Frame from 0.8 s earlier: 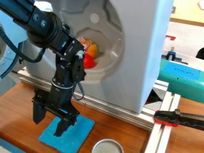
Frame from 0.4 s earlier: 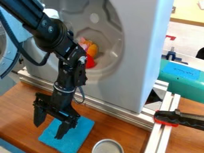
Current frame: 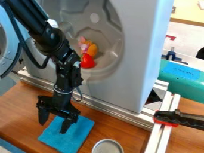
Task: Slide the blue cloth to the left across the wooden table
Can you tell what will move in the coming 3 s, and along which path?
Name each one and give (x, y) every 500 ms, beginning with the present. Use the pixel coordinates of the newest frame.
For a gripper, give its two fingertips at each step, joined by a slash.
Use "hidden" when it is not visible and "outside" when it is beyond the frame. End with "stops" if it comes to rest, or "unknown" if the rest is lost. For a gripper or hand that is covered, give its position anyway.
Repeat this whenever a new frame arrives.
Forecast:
blue cloth: (67, 132) (67, 132) (57, 129) (33, 123) (18, 120) (18, 121) (18, 122)
black robot gripper: (42, 125)/(62, 133) (51, 132)/(70, 140) (47, 134)/(65, 141) (23, 126)/(42, 132) (14, 125)/(33, 131) (26, 133)/(47, 142) (39, 140)/(61, 152)

